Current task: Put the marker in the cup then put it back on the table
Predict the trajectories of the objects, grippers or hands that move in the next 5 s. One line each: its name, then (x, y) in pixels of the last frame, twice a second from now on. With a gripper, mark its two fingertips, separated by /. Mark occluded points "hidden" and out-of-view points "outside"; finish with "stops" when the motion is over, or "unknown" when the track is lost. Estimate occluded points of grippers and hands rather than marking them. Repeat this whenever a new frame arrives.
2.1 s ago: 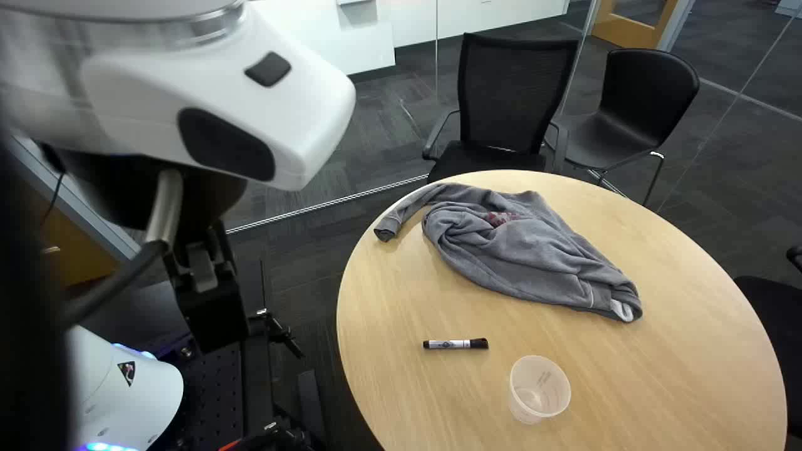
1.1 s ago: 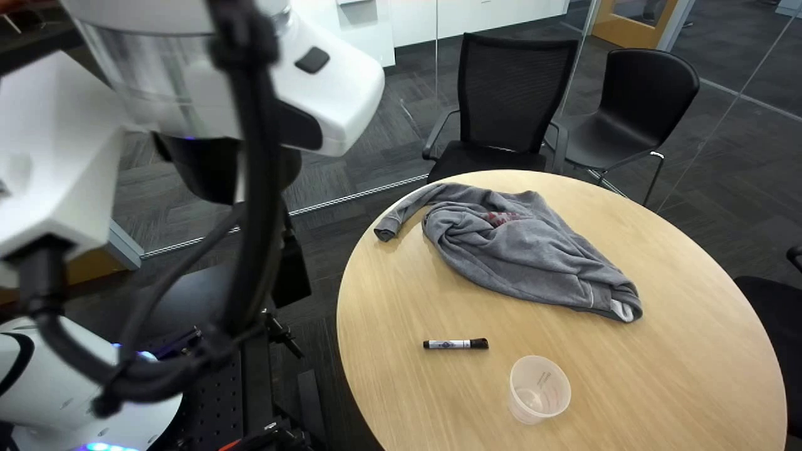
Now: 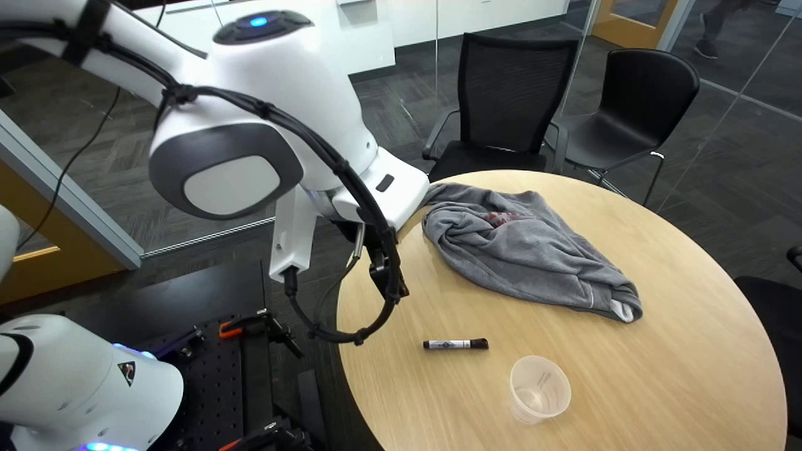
black and white marker: (455, 343) (455, 343) (455, 343) (455, 343) (455, 343) (455, 343) (455, 343) (455, 343) (460, 343) (456, 336) (444, 323)
gripper: (404, 292)/(393, 246) (417, 336)/(410, 287) (420, 342)/(414, 293) (441, 374)/(432, 323) (446, 365)/(440, 321) (456, 363)/(454, 322) (464, 364)/(463, 324) (468, 355)/(467, 332) (477, 349)/(476, 341) (487, 349)/(486, 341) (462, 329)/(460, 322)

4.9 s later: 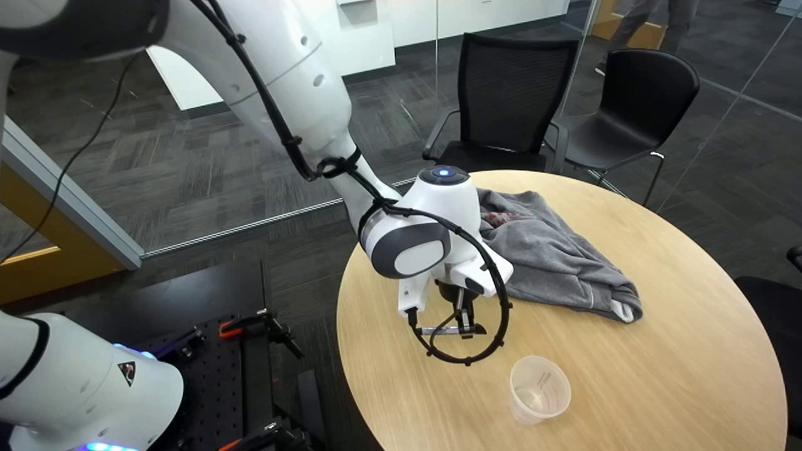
black and white marker: (451, 331) (426, 303) (433, 281) (460, 272) (481, 273) (494, 276) (520, 289) (543, 317) (564, 351) (569, 373) (564, 387)
gripper: (469, 336)/(467, 328) (443, 309)/(441, 302) (452, 285)/(451, 279) (476, 275)/(477, 269) (505, 277)/(509, 270) (504, 279)/(508, 272) (530, 291)/(537, 283) (548, 323)/(557, 316) (573, 360)/(583, 352) (574, 380)/(584, 373) (574, 395)/(583, 389)

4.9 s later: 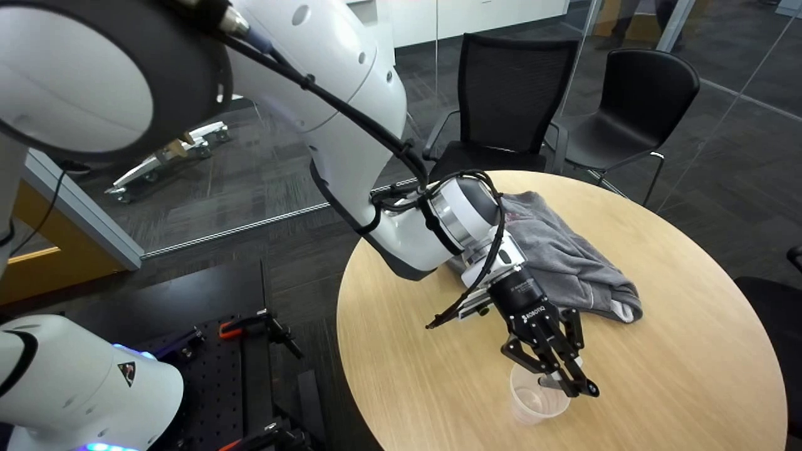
black and white marker: (568, 386) (555, 391) (541, 390) (525, 378) stops
gripper: (573, 392)/(582, 386) (576, 399)/(585, 393) (566, 400)/(594, 380) (558, 386)/(599, 356) (558, 359)/(603, 327) (542, 349)/(592, 316) (525, 350)/(572, 317) (516, 355)/(556, 321) (509, 356)/(541, 319) (506, 357)/(540, 322) (507, 362)/(543, 329)

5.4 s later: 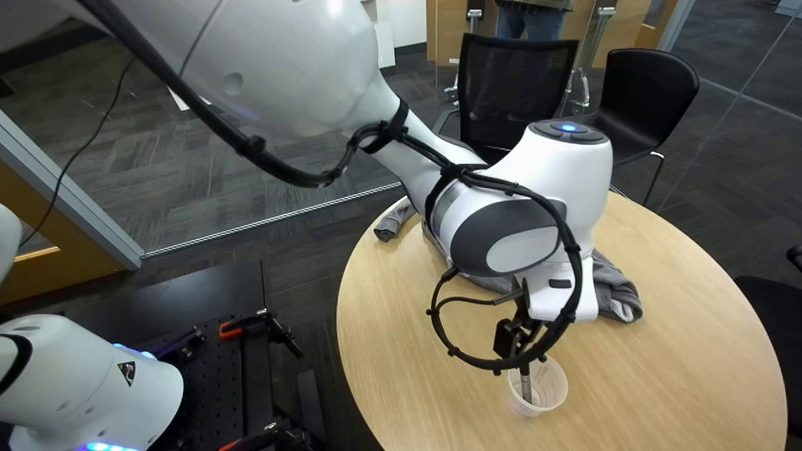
gripper: (516, 362)/(550, 329) (526, 369)/(562, 336) (533, 368)/(559, 346) (530, 375)/(554, 354) (519, 376)/(542, 358) (511, 375)/(531, 359) (512, 372)/(530, 358) (511, 372)/(531, 357) (513, 370)/(533, 355) (514, 371)/(535, 355) (514, 372)/(528, 362)

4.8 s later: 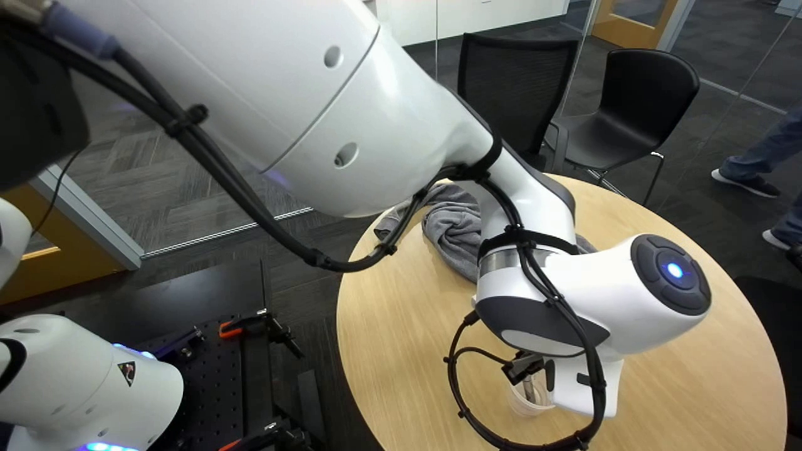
black and white marker: (528, 378) (529, 378) (538, 371) (531, 346) (523, 319) (499, 303) (485, 316) stops
gripper: (513, 373)/(532, 358) (518, 370)/(527, 363) (528, 359)/(537, 352) (524, 333)/(534, 325) (502, 302)/(509, 292) (477, 288)/(482, 278) (465, 302)/(469, 293) (466, 305)/(470, 296) (461, 302)/(464, 293) (458, 302)/(460, 294) (459, 309)/(461, 301)

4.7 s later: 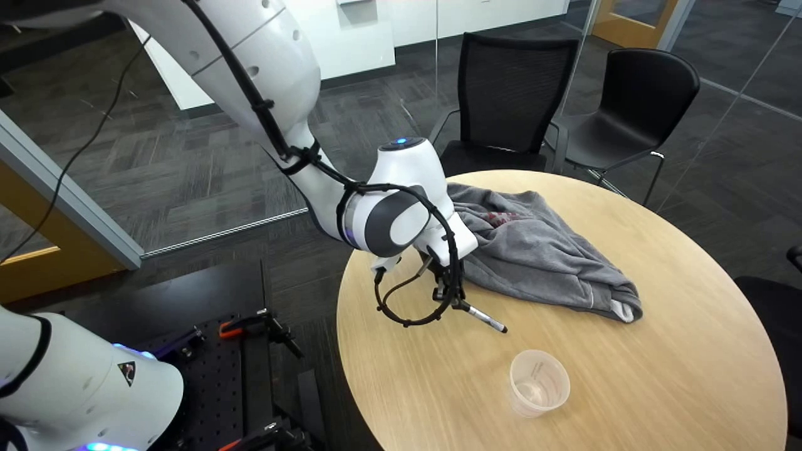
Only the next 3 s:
gripper: (459, 306)/(461, 298) (459, 312)/(460, 304) (456, 318)/(458, 306) (458, 307)/(463, 277) (458, 283)/(465, 250) (460, 264)/(470, 228) (460, 266)/(469, 230)

